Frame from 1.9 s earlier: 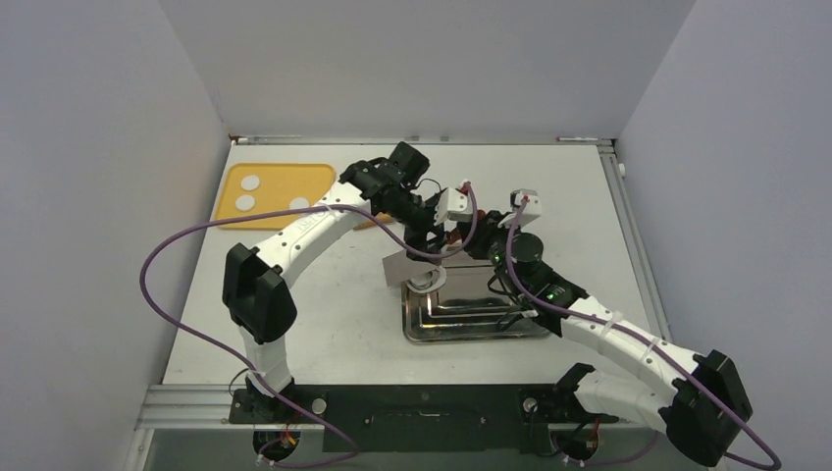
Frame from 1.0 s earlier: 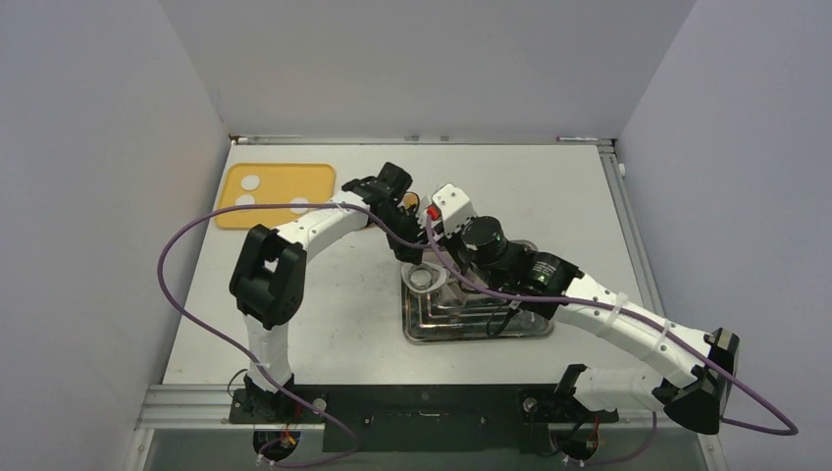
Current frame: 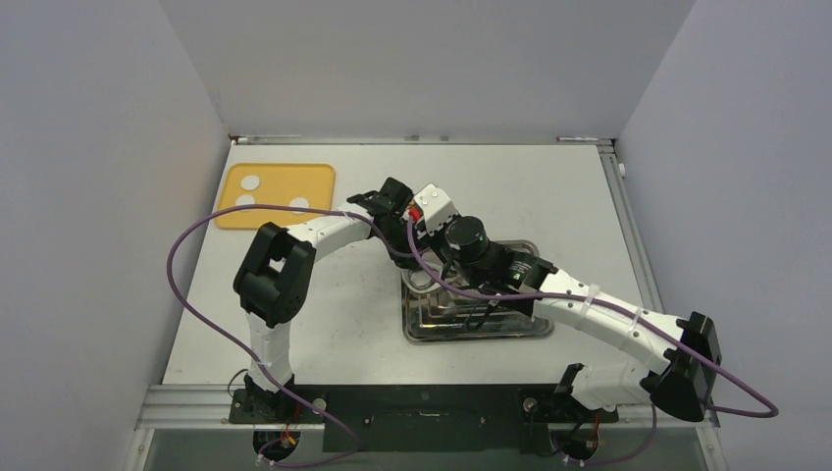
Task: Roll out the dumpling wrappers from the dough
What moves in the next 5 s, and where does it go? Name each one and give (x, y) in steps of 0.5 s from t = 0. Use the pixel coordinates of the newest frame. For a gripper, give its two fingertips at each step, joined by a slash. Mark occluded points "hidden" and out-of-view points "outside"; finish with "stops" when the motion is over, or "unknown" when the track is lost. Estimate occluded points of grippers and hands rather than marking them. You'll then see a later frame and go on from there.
metal spatula with wooden handle: (441, 264) (439, 268) (437, 272) (436, 280) (437, 285) (439, 288) (446, 288) (458, 283) (481, 266) (508, 252) (527, 251)
metal ring cutter: (420, 278) (420, 279) (420, 280) (420, 281) (424, 286) (427, 291) (428, 293) (426, 288) (424, 277) (433, 279) (459, 291)
steel tray: (474, 290) (474, 290) (474, 290) (474, 290) (477, 296) (480, 304) (478, 311) stops
white dough ring: (424, 275) (424, 275) (424, 275) (424, 275) (426, 281) hidden hidden (432, 295) (435, 289) stops
round white dough wrapper: (421, 278) (421, 278) (421, 278) hidden hidden hidden hidden (426, 289) (424, 278) (433, 280) (459, 292)
robot's left gripper: (416, 264)/(418, 268) (418, 268)/(418, 269) (418, 269)/(419, 270) (420, 271)/(420, 272) (423, 280)/(423, 281) (427, 281)/(427, 282) (431, 284)/(431, 284) (430, 279)/(430, 279) (428, 273)/(428, 273) (433, 259)/(433, 259) (471, 280)/(471, 280)
robot's right gripper: (430, 227)/(432, 225) (432, 226)/(435, 224) (422, 230)/(424, 228) (399, 261)/(401, 258) (406, 274)/(409, 269) (413, 279)/(417, 274) (436, 262)/(440, 259) (444, 248)/(446, 247) (471, 229)/(474, 228) (526, 214)/(528, 214) (563, 211)/(565, 212)

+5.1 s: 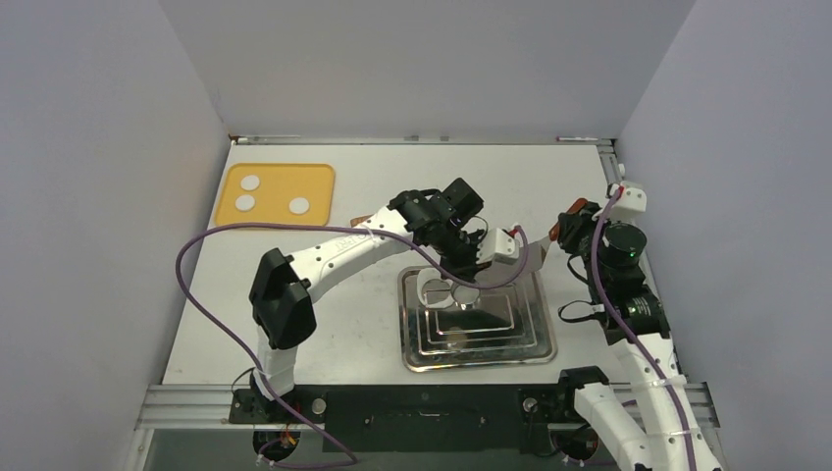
metal spatula with wooden handle: (532, 251) (518, 249) (505, 247) (511, 247) (551, 256) (566, 267) (552, 274) (532, 281) (514, 285) (502, 278) (488, 272)
metal ring cutter: (465, 294) (458, 293) (449, 292) (448, 291) (465, 302) (476, 313) (471, 313) (471, 310) (476, 305) stops
round white dough wrapper: (465, 295) (458, 294) (449, 293) (448, 292) (465, 304) (476, 314) (471, 314) (471, 311) (476, 305) stops
robot's left gripper: (471, 283)/(471, 283) (454, 291)/(454, 291) (448, 281)/(448, 281) (452, 280)/(452, 280) (481, 302)/(481, 302) (486, 291)/(485, 302) (470, 300)/(470, 303) (476, 296)/(476, 296) (482, 292)/(482, 292) (482, 283)/(482, 283) (482, 294)/(482, 294)
robot's right gripper: (560, 215)/(562, 215) (511, 233)/(513, 234) (492, 230)/(494, 230) (539, 206)/(542, 206) (601, 207)/(604, 207) (580, 220)/(583, 220) (561, 227)/(564, 226) (528, 255)/(530, 253) (499, 258)/(501, 255) (496, 252)/(497, 248) (482, 246)/(483, 242)

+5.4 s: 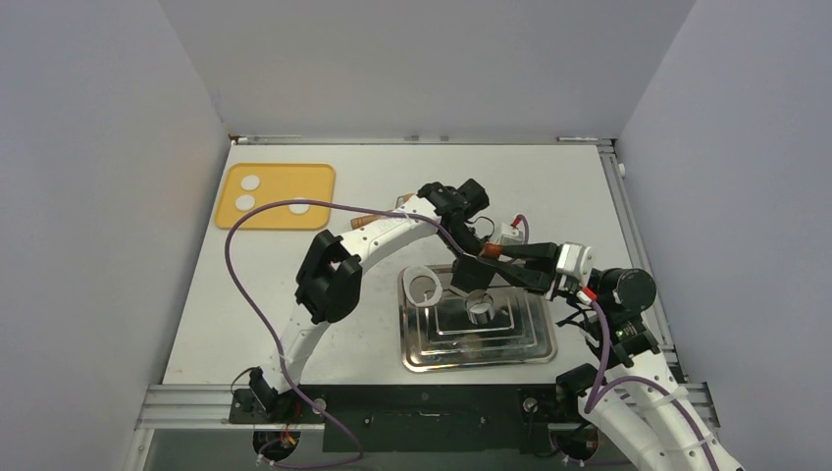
metal spatula with wooden handle: (477, 268) (473, 269) (470, 269) (474, 258) (476, 244) (479, 235) (493, 239) (507, 242) (515, 246) (503, 257) (482, 279)
metal ring cutter: (480, 306) (478, 302) (476, 298) (473, 291) (463, 274) (449, 253) (449, 249) (450, 246) (449, 241) stops
round white dough wrapper: (480, 306) (482, 304) (486, 302) (479, 300) (473, 299) (472, 299) (472, 299) (472, 299) (472, 299) (467, 305) (450, 323)
robot's left gripper: (483, 299)/(483, 299) (480, 282)/(480, 282) (475, 282)/(475, 282) (477, 297)/(477, 297) (470, 274)/(470, 274) (456, 252)/(456, 252) (443, 221)/(443, 221) (441, 235)/(444, 240) (432, 242)/(436, 255) (449, 262)/(451, 276) (450, 259)/(452, 272)
robot's right gripper: (477, 253)/(478, 250) (477, 231)/(478, 228) (468, 235)/(469, 231) (472, 226)/(474, 224) (486, 201)/(488, 199) (502, 178)/(505, 177) (552, 194)/(555, 194) (545, 200)/(548, 200) (536, 211)/(537, 210) (526, 220)/(528, 219) (497, 238)/(498, 237)

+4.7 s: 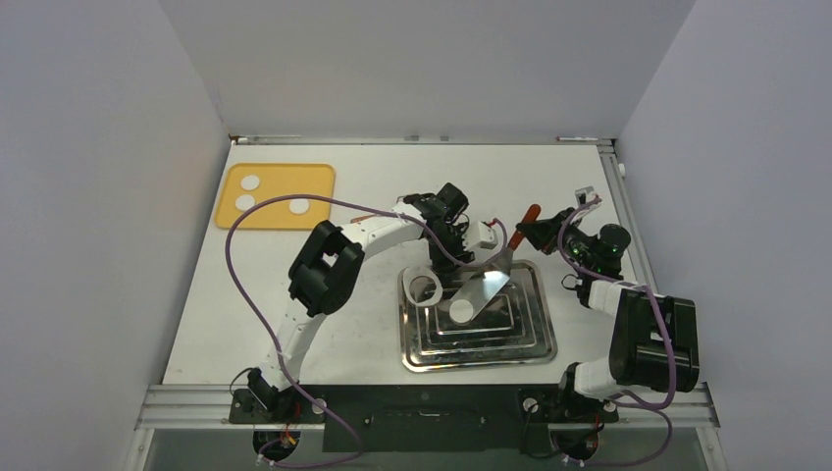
metal spatula with wooden handle: (494, 267) (470, 291) (453, 300) (452, 297) (458, 293) (454, 299) (453, 298) (453, 294) (461, 280) (461, 277) (449, 266)
round white dough wrapper: (462, 311) (440, 335) (416, 339) (414, 334) (415, 329) (410, 337) (406, 330) (403, 321) (406, 302) (408, 299) (396, 290)
robot's left gripper: (449, 260)/(451, 273) (448, 257)/(450, 270) (447, 257)/(449, 269) (447, 256)/(449, 269) (447, 256)/(449, 269) (446, 256)/(448, 268) (420, 234)/(421, 248) (355, 313)/(352, 326) (348, 282)/(349, 294) (298, 223)/(305, 242) (284, 212)/(288, 235)
robot's right gripper: (516, 225)/(517, 225) (488, 245)/(490, 245) (471, 256)/(473, 255) (473, 260)/(475, 260) (494, 252)/(496, 252) (481, 260)/(482, 260) (481, 257)/(483, 257) (486, 265)/(488, 265) (503, 251)/(504, 252) (501, 251)/(502, 252) (486, 234)/(487, 235)

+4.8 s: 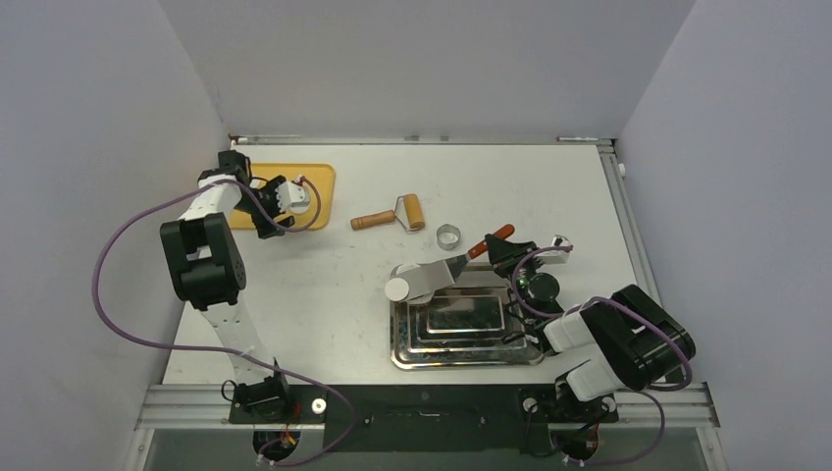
metal spatula with wooden handle: (450, 267) (447, 264) (447, 257) (439, 244) (404, 229) (361, 220) (342, 215) (331, 215) (338, 217) (373, 202) (501, 186)
round white dough wrapper: (397, 289) (394, 290) (392, 283) (385, 269) (354, 255) (324, 252) hidden hidden hidden hidden hidden
yellow tray: (276, 196) (275, 196) (275, 195) (288, 227) (296, 252) stops
robot's left gripper: (281, 210)/(286, 233) (285, 207)/(287, 229) (287, 225)/(287, 228) (300, 266)/(300, 266) (312, 294)/(312, 295) (314, 299)/(314, 299) (315, 300)/(315, 300) (315, 302)/(315, 302) (316, 302)/(316, 302) (315, 301)/(315, 301) (312, 295)/(312, 295)
robot's right gripper: (487, 235)/(488, 236) (484, 232)/(485, 233) (485, 226)/(486, 227) (484, 211)/(485, 212) (437, 192)/(438, 192) (384, 182)/(386, 182) (356, 172)/(357, 172) (325, 176)/(328, 174) (314, 179)/(317, 177) (356, 155)/(359, 154) (528, 141)/(530, 141)

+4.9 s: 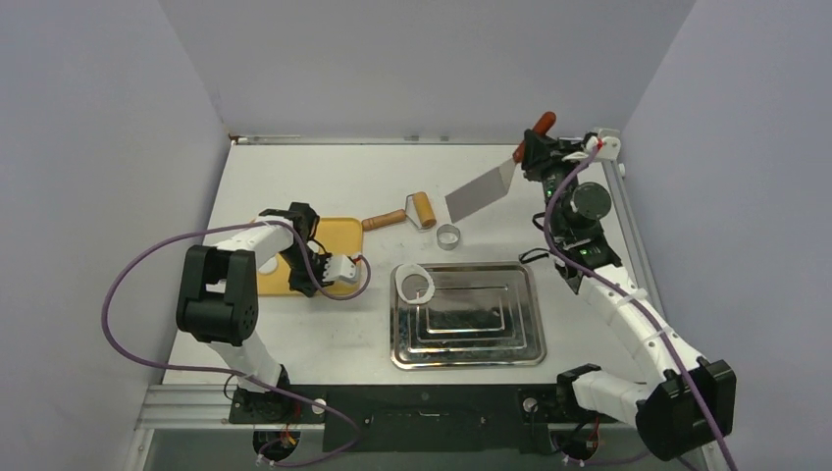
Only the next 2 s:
metal spatula with wooden handle: (501, 174) (501, 280) stops
robot's left gripper: (312, 296)/(312, 296) (312, 282)/(310, 292) (326, 226)/(335, 259) (286, 242)/(319, 248) (269, 251)/(306, 252)
robot's right gripper: (524, 131)/(527, 131) (529, 238)/(530, 239) (546, 228)/(566, 238) (574, 220)/(605, 227) (559, 237)/(589, 241)

